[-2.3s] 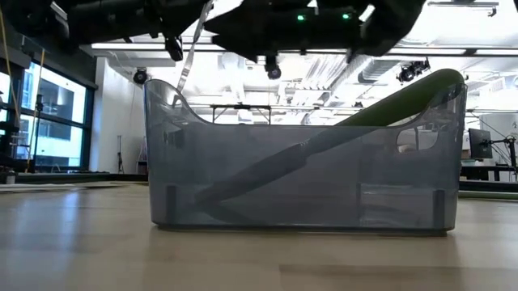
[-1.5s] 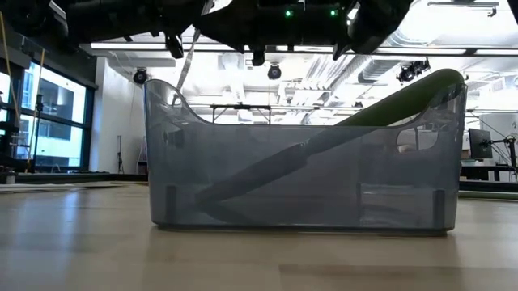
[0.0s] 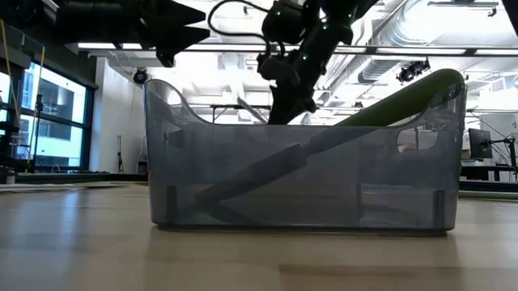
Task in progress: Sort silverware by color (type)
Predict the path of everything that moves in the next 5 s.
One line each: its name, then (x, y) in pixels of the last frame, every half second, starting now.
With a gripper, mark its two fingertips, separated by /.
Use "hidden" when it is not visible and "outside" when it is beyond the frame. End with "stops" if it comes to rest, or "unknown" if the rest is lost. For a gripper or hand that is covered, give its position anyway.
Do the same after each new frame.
green plastic knife: (476, 195) (476, 195) (476, 195) (476, 195) (476, 195) (476, 195) (478, 181) (483, 147) (486, 126) hidden hidden
robot's left gripper: (210, 33)/(206, 18) (209, 37)/(205, 23) (208, 51)/(203, 39) (205, 69)/(199, 57) (205, 97)/(198, 87) (201, 93)/(190, 83) (197, 90)/(185, 80) stops
robot's right gripper: (269, 132)/(269, 132) (269, 142)/(272, 143) (296, 108)/(297, 108) (363, 96)/(363, 96) (444, 155)/(446, 155) (469, 200)/(470, 197) (470, 202)/(470, 201) (461, 164)/(461, 164) (494, 113)/(494, 113) (515, 182)/(515, 182) outside

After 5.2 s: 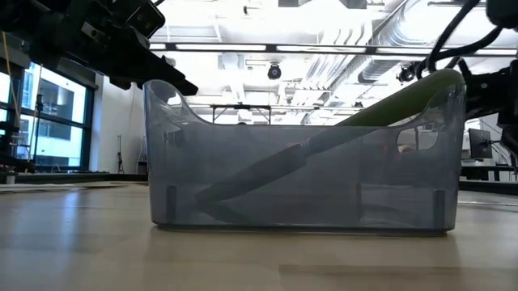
translucent gray plastic bin: (304, 164) (304, 164) (304, 164) (304, 164) (298, 164) (289, 163) (281, 163) stops
green plastic knife: (333, 137) (333, 137) (333, 137) (333, 137) (328, 136) (320, 136) (313, 136) stops
green plastic knife: hidden hidden hidden (395, 31) (373, 60) (345, 96) (318, 132) (312, 139) stops
robot's left gripper: (196, 91)/(184, 80) (196, 91)/(184, 80) (195, 90)/(182, 80) (195, 91)/(183, 80) (195, 91)/(183, 80) (195, 90)/(183, 80) (195, 91)/(183, 81) (194, 93)/(182, 83) (193, 105)/(187, 97) (161, 152)/(159, 152) (165, 152)/(166, 153)
robot's right gripper: outside outside outside (416, 21)/(416, 22) (340, 97)/(340, 97) (307, 119)/(307, 119) (307, 95)/(309, 109) (324, 80)/(324, 80) (361, 55)/(361, 55) (372, 82)/(372, 82) (371, 74)/(371, 74)

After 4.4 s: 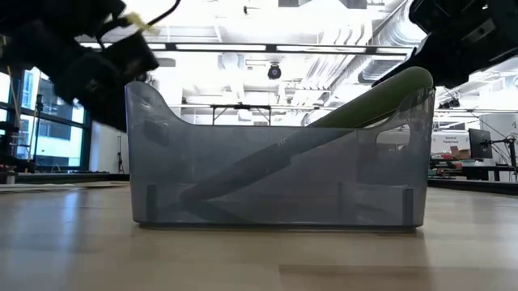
thin metal utensil: hidden hidden hidden hidden hidden hidden (202, 114) (244, 82) (280, 108) hidden hidden
robot's left gripper: (170, 144)/(167, 142) (162, 154)/(162, 155) (160, 154)/(158, 157) (162, 163)/(158, 166) (161, 183)/(156, 185) (159, 183)/(158, 183) (196, 123)/(196, 123) (246, 78)/(246, 78) (283, 101)/(283, 101) (277, 139)/(277, 139) (269, 143)/(269, 145)
robot's right gripper: (373, 86)/(373, 86) (370, 74)/(370, 74) (371, 74)/(371, 74) (370, 74)/(370, 74) (370, 74)/(370, 74) (369, 71)/(369, 71) (369, 70)/(369, 70) (368, 63)/(368, 63) (370, 62)/(370, 62) (370, 64)/(370, 64) (371, 66)/(371, 66)

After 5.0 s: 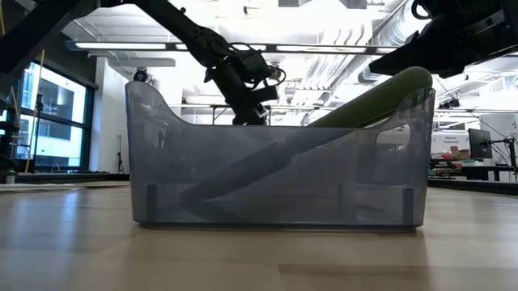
silver metal utensil: hidden hidden hidden hidden hidden hidden hidden hidden (340, 86) (268, 75) (254, 118)
robot's left gripper: (269, 143)/(269, 145) (265, 120)/(265, 120) (228, 95)/(228, 95) (203, 105)/(203, 105) (198, 112)/(198, 112) (198, 113)/(198, 113) (198, 112)/(198, 112) (197, 113)/(197, 113) stops
robot's right gripper: (371, 66)/(371, 66) (372, 72)/(372, 72) (350, 104)/(350, 104) (366, 137)/(366, 134) (375, 177)/(372, 172) (367, 192)/(363, 188) (367, 191)/(367, 191) (369, 154)/(369, 154) (328, 74)/(329, 74) (258, 74)/(259, 75) (249, 115)/(249, 115)

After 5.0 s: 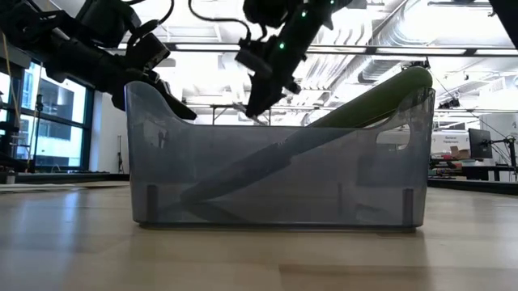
silver metal utensil: (254, 118) (251, 136) hidden hidden hidden hidden hidden hidden hidden hidden hidden
yellow-green plastic knife: hidden hidden hidden hidden hidden hidden hidden hidden (50, 30) (137, 8) (225, 16)
robot's left gripper: (196, 117)/(196, 117) (195, 118)/(195, 118) (191, 122)/(191, 122) (178, 122)/(178, 122) (30, 100)/(21, 97) outside outside outside (91, 16)/(74, 7) outside outside
robot's right gripper: (249, 115)/(249, 115) (247, 134)/(248, 134) (256, 116)/(258, 116) (277, 69)/(277, 69) (309, 38)/(309, 38) (310, 37)/(310, 37) (310, 37)/(310, 37) (310, 37)/(310, 37) (310, 37)/(310, 37) (314, 45)/(314, 45) (354, 56)/(354, 56)

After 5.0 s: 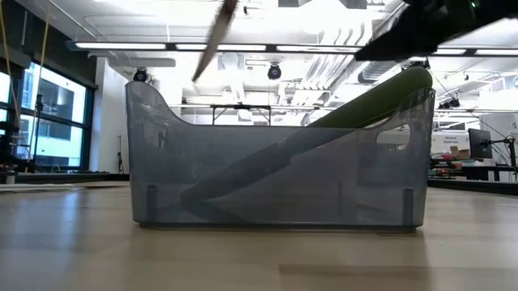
yellow-green plastic knife: (225, 16) (276, 71) (281, 94) (288, 114) (306, 140) stops
yellow plastic knife: hidden hidden hidden hidden hidden hidden hidden hidden (498, 171) (461, 81) (401, 37)
robot's left gripper: outside outside (343, 42)/(342, 37) (337, 51)/(332, 38) outside outside (183, 14)/(183, 13) (179, 18)/(179, 17) (182, 23)/(182, 23) (184, 36)/(184, 35) (188, 42)/(188, 42)
robot's right gripper: (354, 56)/(354, 56) (366, 63)/(366, 63) (366, 63)/(366, 63) (366, 63)/(366, 63) (370, 65)/(370, 65) (419, 101)/(419, 101) outside outside outside (418, 59)/(418, 59) outside

